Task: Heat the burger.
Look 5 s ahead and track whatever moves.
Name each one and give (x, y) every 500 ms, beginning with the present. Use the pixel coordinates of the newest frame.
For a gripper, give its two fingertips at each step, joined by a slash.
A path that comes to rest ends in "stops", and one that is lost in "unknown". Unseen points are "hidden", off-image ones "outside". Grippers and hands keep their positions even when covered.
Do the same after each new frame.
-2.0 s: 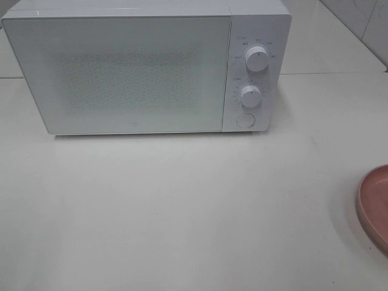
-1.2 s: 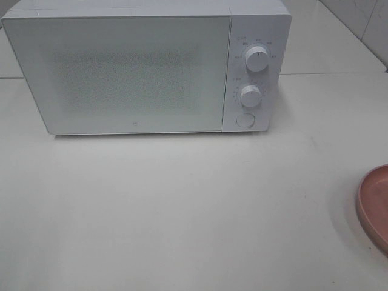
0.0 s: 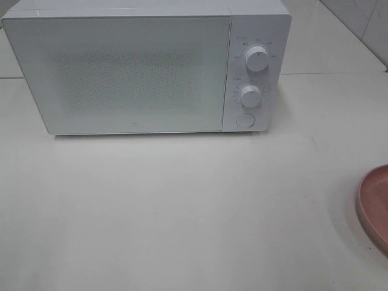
black robot gripper: outside outside outside (346, 82)/(350, 80) (335, 90)/(339, 89) (290, 112)/(295, 110) (270, 129)/(274, 127) (272, 128)/(277, 127) (275, 128)/(279, 128) (275, 131)/(277, 133) (275, 134)/(276, 137)

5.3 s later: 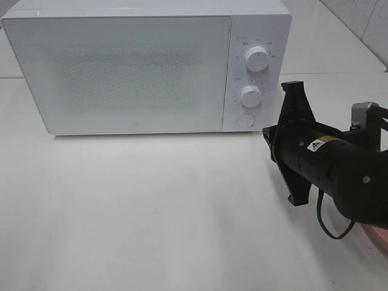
white microwave door: (124, 75) (124, 75) (124, 75) (124, 75) (124, 75) (124, 75) (124, 75) (124, 75) (124, 82) (105, 109) (74, 132)
black robot gripper: (275, 136)/(275, 139) (264, 138)/(264, 142) (255, 137)/(255, 140) (249, 125)/(249, 129) (248, 120)/(248, 123) (247, 118)/(247, 122) (246, 118)/(246, 122) (244, 118)/(244, 122) (242, 117)/(242, 121) stops

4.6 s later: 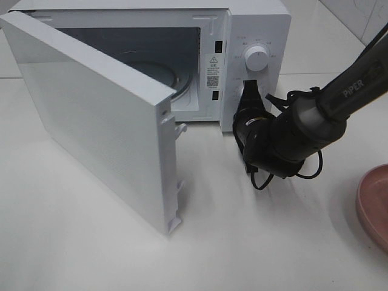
white microwave door: (100, 115) (67, 136) (55, 141) stops
black robot gripper: (240, 118)/(240, 121) (241, 118)/(241, 121) (246, 115)/(246, 118) (245, 124)/(248, 130) (246, 134)/(263, 142) (253, 162)/(287, 161) (300, 180)/(326, 172) (347, 197)/(365, 183) (365, 210)/(387, 192) (358, 222)/(387, 203) (354, 233)/(387, 215)

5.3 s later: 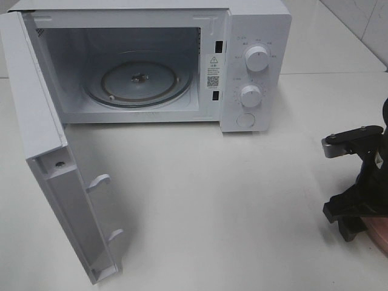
pink plate: (387, 212) (387, 212) (387, 212) (387, 211) (387, 210) hidden hidden hidden hidden (386, 189) (378, 190)
black robot gripper: (350, 239)/(387, 221) (351, 241)/(387, 224) (351, 243)/(387, 227) (363, 240)/(385, 229) (378, 234)/(384, 227) (387, 227)/(387, 221) (387, 226)/(387, 218) (387, 232)/(387, 221) (387, 230)/(387, 218) (387, 227)/(387, 213) (387, 218)/(387, 203)

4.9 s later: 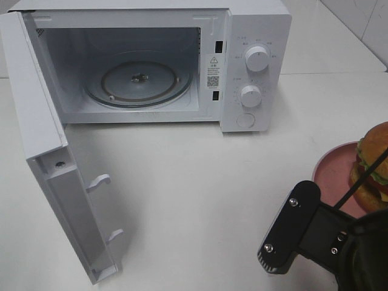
pink plate: (380, 192) (367, 182) (340, 176) (313, 171) (275, 170) (253, 165) (237, 162) (223, 162) (218, 161) (207, 150) (196, 131)
burger: (387, 170) (377, 158) (343, 150) (306, 141) (263, 137) (238, 134) (220, 132) (205, 133) (202, 134) (191, 123) (181, 105)
black robot gripper: (387, 220)/(387, 205) (387, 203)/(387, 188) (363, 189)/(364, 173) (335, 177)/(336, 161) (302, 173)/(302, 157) (281, 162)/(281, 146) (268, 153)/(266, 138) (257, 148)/(255, 133) (258, 143)/(256, 128) (246, 129)/(245, 114) (234, 110)/(233, 96)

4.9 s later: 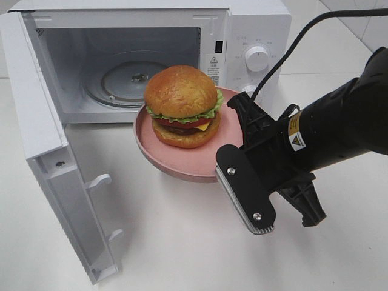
pink plate: (197, 133) (192, 126) (173, 125) (163, 115) (155, 108) (146, 101) (141, 95) (141, 88) (141, 80) (139, 72) (137, 75)
burger: (183, 106) (177, 101) (157, 99) (149, 89) (142, 82) (134, 76) (129, 72) (129, 65) (129, 58) (128, 51) (126, 53)
black robot gripper: (238, 112)/(236, 98) (226, 104)/(224, 91) (202, 105)/(201, 92) (191, 93)/(189, 80) (180, 86)/(178, 73) (168, 80)/(166, 68) (161, 76)/(159, 65) (159, 74)/(157, 62) (156, 71)/(155, 60) (153, 65)/(152, 55) (150, 69)/(149, 58)

